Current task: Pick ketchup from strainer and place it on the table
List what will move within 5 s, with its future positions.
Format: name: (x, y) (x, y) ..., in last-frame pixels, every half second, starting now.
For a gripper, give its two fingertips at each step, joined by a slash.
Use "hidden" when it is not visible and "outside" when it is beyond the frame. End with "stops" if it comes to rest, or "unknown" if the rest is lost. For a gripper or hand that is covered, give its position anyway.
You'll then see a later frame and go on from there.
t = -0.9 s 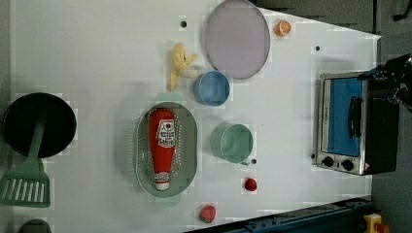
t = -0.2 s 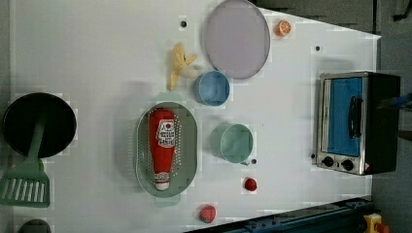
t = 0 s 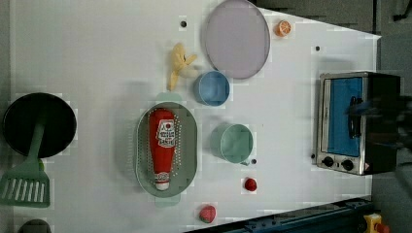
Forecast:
red plush ketchup bottle: (162, 145) (162, 145) (162, 145) (162, 145) (162, 145) (163, 145) (168, 139) (178, 139) (205, 127) (266, 91) (324, 72)
black robot gripper: (345, 111)/(349, 137) (260, 139)/(264, 134) (202, 151)/(205, 146) (170, 158)/(172, 154) (153, 156)/(170, 155) (152, 147)/(169, 147) (156, 137)/(173, 138) (165, 136)/(181, 137) (190, 122)/(205, 124) (251, 85)/(267, 88) (311, 68)/(325, 71)

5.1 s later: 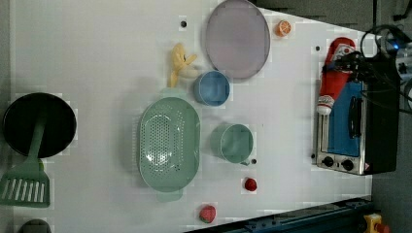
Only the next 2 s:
red plush ketchup bottle: (336, 73) (313, 97) (282, 111) (266, 112) (264, 115)
black robot gripper: (323, 68)/(337, 71) (302, 93)/(315, 96) (272, 108)/(285, 110) (261, 106)/(278, 110) (275, 99)/(295, 108)

